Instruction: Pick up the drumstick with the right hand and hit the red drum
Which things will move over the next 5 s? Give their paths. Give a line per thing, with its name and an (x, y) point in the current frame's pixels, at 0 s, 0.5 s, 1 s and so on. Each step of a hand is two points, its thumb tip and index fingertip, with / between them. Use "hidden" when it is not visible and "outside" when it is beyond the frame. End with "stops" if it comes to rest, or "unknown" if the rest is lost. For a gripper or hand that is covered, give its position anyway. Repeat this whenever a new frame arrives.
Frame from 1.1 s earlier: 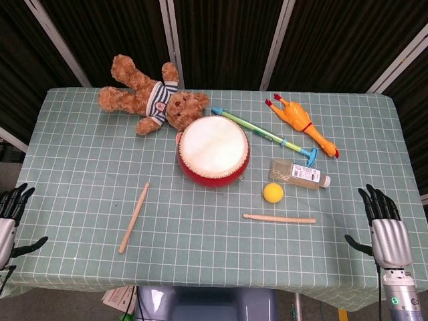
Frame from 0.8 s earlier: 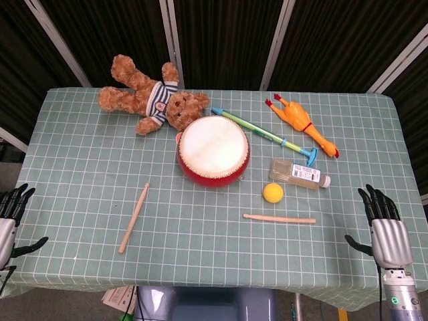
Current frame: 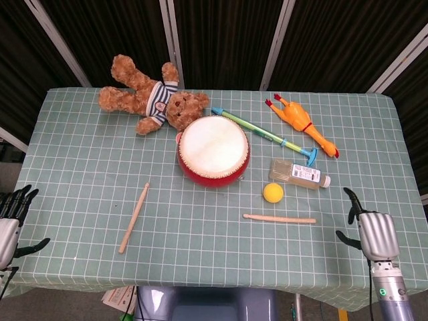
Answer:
wooden drumstick: (280, 219) (280, 219) (280, 219) (280, 219) (279, 218) (278, 215) (287, 193) (291, 164) (263, 131) (248, 125) (234, 149)
right hand: (336, 232)/(344, 188) (306, 225)/(306, 207) (295, 223)/(295, 212) (301, 223)/(301, 214) (303, 223)/(303, 215) (302, 220)/(302, 213) (313, 202)/(314, 195) (316, 180)/(319, 172) (288, 149)/(291, 142) (273, 141)/(275, 134) (262, 153)/(262, 145)

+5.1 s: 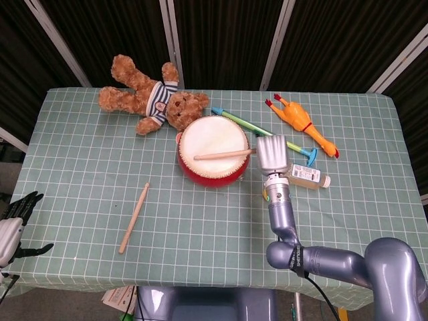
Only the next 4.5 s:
wooden drumstick: (231, 154) (248, 116) (260, 111) (256, 149) (253, 147) (279, 181) (282, 208) (279, 227) (278, 230) (278, 232)
right hand: (259, 155)/(259, 147) (265, 135)/(269, 128) (275, 135)/(279, 128) (276, 150)/(276, 141) (281, 148)/(281, 140) (307, 185)/(307, 176) (309, 212)/(309, 204) (306, 230)/(304, 221) (311, 227)/(307, 208) (322, 217)/(319, 187)

